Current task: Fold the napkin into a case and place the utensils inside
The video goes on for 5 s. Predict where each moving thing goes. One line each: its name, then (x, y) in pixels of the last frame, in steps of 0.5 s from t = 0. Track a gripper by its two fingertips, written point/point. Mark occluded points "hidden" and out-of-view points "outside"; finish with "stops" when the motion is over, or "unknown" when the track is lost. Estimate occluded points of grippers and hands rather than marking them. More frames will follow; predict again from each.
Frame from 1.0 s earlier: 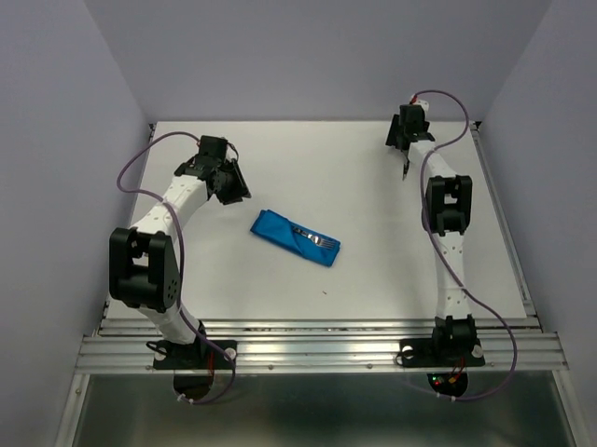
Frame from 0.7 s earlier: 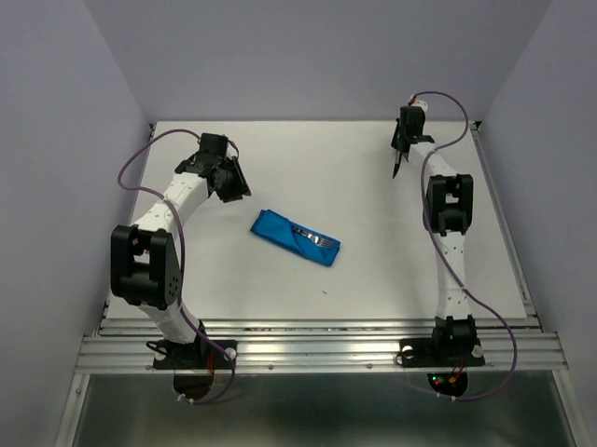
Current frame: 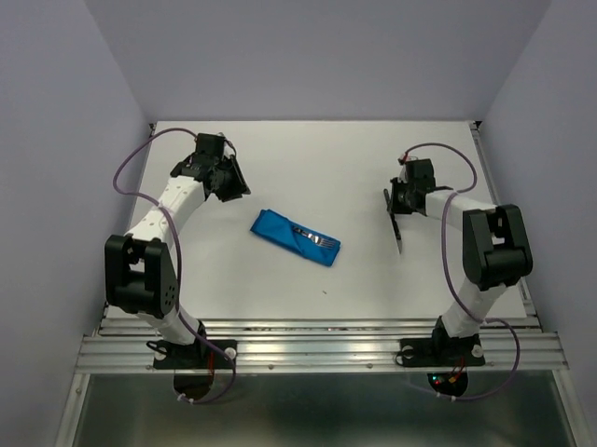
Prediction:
table knife: (393, 222) (387, 245) (383, 259) (383, 259) (375, 259) (357, 258) (347, 256) (343, 257) (332, 254) (319, 250) (312, 248)
robot's left gripper: (242, 196)/(250, 192) (242, 205)/(250, 201) (243, 203)/(250, 200) (243, 208)/(252, 204) (245, 216)/(254, 213) (249, 225)/(257, 221) (250, 227)/(258, 223) stops
robot's right gripper: (390, 210)/(392, 211) (382, 237)/(385, 237) (379, 242)/(388, 242) (378, 246)/(382, 247) (373, 238)/(373, 238) (345, 248)/(345, 248) (332, 248)/(332, 248) (329, 254)/(329, 254) (316, 252)/(316, 252) (302, 248)/(302, 248) (294, 246)/(295, 244)

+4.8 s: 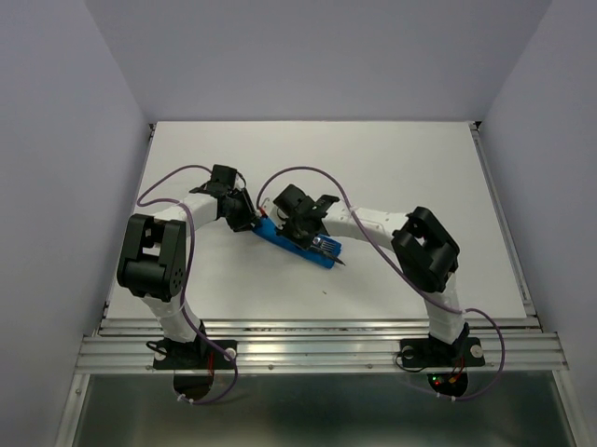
table knife: (312, 249) (311, 248) (311, 248) (311, 248) (311, 248) (311, 248) (308, 245) (302, 244) stops
robot's left gripper: (254, 228)/(261, 224) (254, 227)/(262, 223) (254, 227)/(262, 223) (254, 227)/(262, 223) (254, 227)/(262, 223) (254, 227)/(262, 223) (254, 228)/(262, 224) (255, 229)/(262, 225) (255, 229)/(262, 225) (255, 229)/(262, 225) (246, 203)/(254, 199)
robot's right gripper: (297, 245)/(297, 245) (296, 246)/(300, 240) (312, 242)/(316, 236) (332, 259)/(338, 253) (338, 266)/(343, 260) (338, 266)/(339, 265) (335, 262)/(335, 261) (328, 262)/(329, 262) (324, 262)/(326, 260) (321, 259)/(332, 247) (365, 199)/(399, 198)

